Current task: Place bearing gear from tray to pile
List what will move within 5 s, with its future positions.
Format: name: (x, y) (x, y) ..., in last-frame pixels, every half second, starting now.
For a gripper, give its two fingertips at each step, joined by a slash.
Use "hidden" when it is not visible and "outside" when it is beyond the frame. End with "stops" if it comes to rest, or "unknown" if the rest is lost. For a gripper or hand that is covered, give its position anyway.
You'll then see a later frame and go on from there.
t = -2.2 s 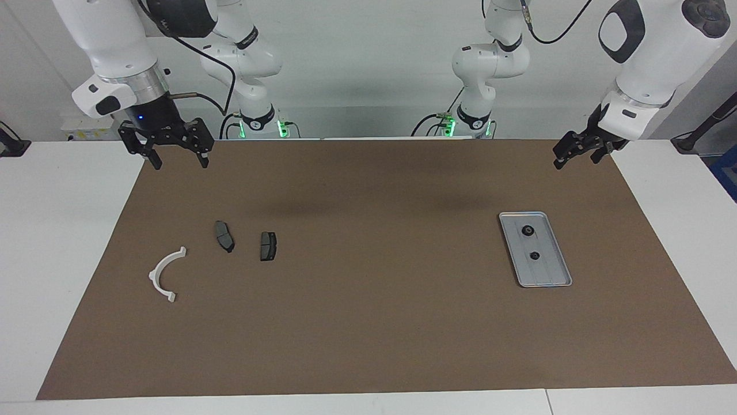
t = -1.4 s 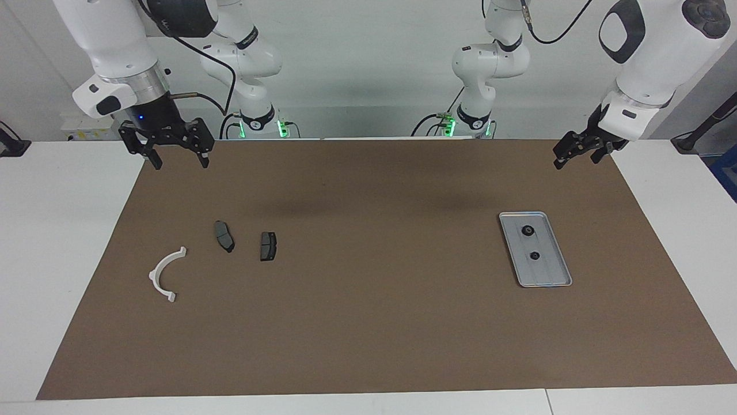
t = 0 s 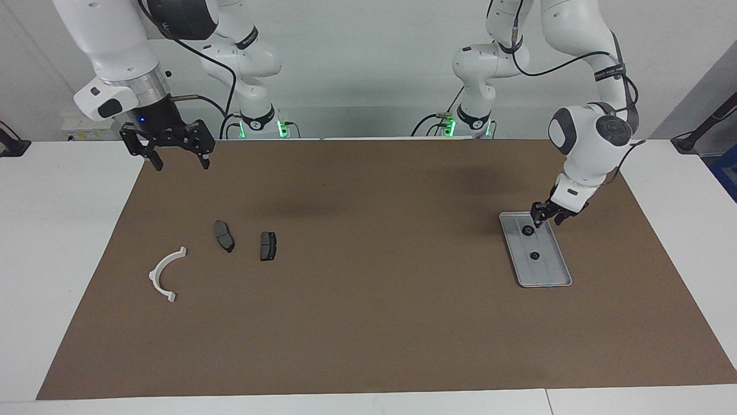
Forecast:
larger black bearing gear: (527, 231) (527, 231) (527, 231) (527, 231) (527, 231) (527, 231) (472, 236) (404, 244) (379, 248) stops
robot's left gripper: (538, 227)/(557, 224) (531, 232)/(549, 229) (527, 233)/(545, 229) (521, 234)/(539, 230) (521, 234)/(537, 231) (523, 235)/(533, 232) (478, 241)/(487, 236) (392, 248)/(402, 242) (375, 252)/(383, 246) (376, 253)/(384, 247) (380, 260)/(401, 244)
robot's right gripper: (162, 168)/(205, 166) (162, 168)/(205, 166) (162, 168)/(205, 167) (164, 172)/(207, 171) (165, 173)/(207, 171) (165, 173)/(207, 171) (180, 185)/(222, 183) (209, 214)/(248, 213) (214, 225)/(253, 223) (215, 229)/(254, 229) (243, 235)/(279, 238)

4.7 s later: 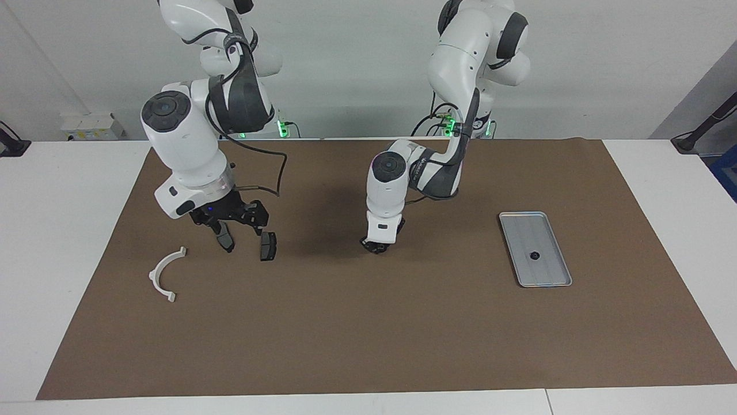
smaller black bearing gear: (534, 256) (534, 256) hidden (534, 256) (534, 256) (534, 256) (534, 256) (535, 254) (536, 252) (532, 253) (508, 253)
robot's left gripper: (376, 253)/(385, 246) (407, 263)/(430, 244) (501, 262)/(527, 251) (536, 261)/(549, 258) (532, 263)/(545, 260) (530, 259)/(543, 256) (530, 259)/(541, 256) (531, 259)/(538, 257) (534, 255)/(541, 253) (533, 255)/(540, 253) (512, 258)/(518, 255)
robot's right gripper: (221, 231)/(258, 232) (258, 236)/(294, 241) (318, 240)/(351, 250) (356, 240)/(386, 251) (367, 242)/(396, 252) (370, 247)/(396, 256) (371, 249)/(397, 259) (372, 251)/(395, 259) (376, 247)/(397, 254) (380, 246)/(391, 249) (372, 251)/(383, 255)

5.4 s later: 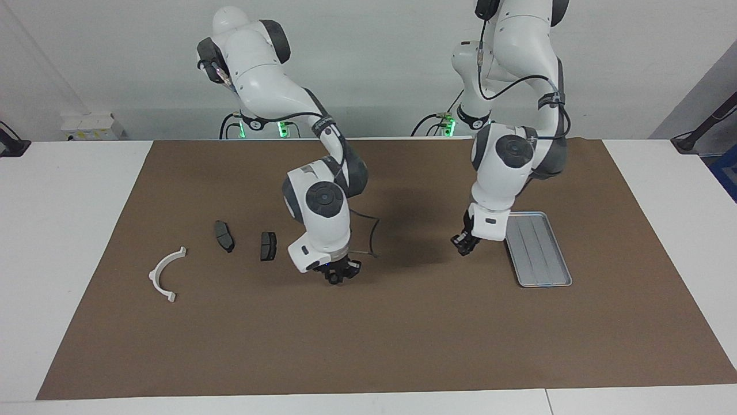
larger black bearing gear: (334, 279) (293, 298) (267, 303) (249, 305) stops
smaller black bearing gear: (462, 250) (384, 246) (384, 250) (386, 252) stops
robot's left gripper: (462, 254)/(468, 250) (386, 250)/(392, 246) (386, 255)/(392, 251) (386, 257)/(392, 253) (385, 261)/(399, 251) (427, 250)/(449, 231) (523, 212)/(549, 195) (559, 181)/(587, 167) (560, 176)/(588, 163) (555, 175)/(585, 163) (552, 170)/(584, 161)
robot's right gripper: (329, 277)/(341, 280) (287, 297)/(300, 298) (260, 302)/(273, 303) (243, 304)/(256, 305) (246, 304)/(259, 304) (243, 303)/(265, 304) (280, 278)/(314, 283) (328, 262)/(360, 272) (358, 247)/(389, 257) (371, 246)/(401, 256) (380, 250)/(410, 259)

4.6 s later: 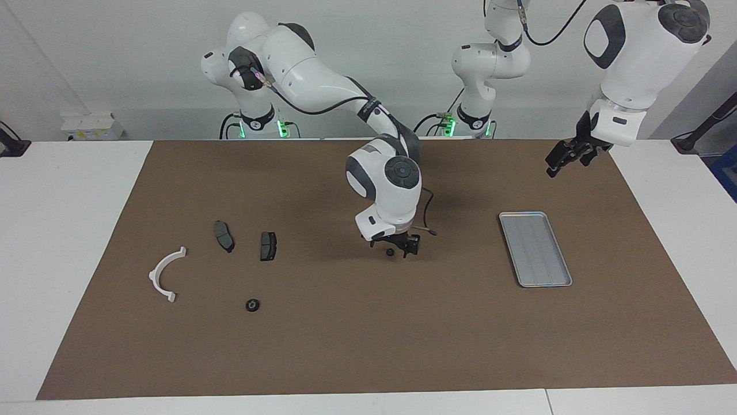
smaller black bearing gear: (390, 251) (390, 251) (390, 251) (391, 253) (391, 255) (390, 254) (379, 253) (316, 269) (243, 280) (206, 290) (206, 301)
robot's right gripper: (374, 246)/(404, 255) (381, 251)/(409, 260) (381, 255)/(407, 263) (385, 256)/(400, 261) (388, 257)/(397, 259) (387, 254)/(394, 257) (378, 253)/(385, 255) (313, 270)/(322, 271) (227, 285)/(236, 284) (203, 288)/(212, 287) (202, 302)/(211, 302)

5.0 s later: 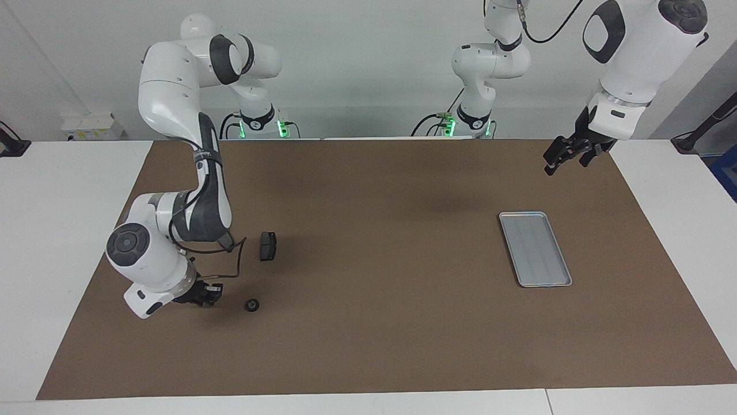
robot's right gripper: (203, 303)/(211, 302) (204, 308)/(213, 308) (197, 304)/(221, 303) (178, 270)/(216, 270) (165, 210)/(210, 210) (158, 165)/(207, 163) (166, 122)/(216, 120) (171, 127)/(219, 124) (161, 152)/(206, 150) stops

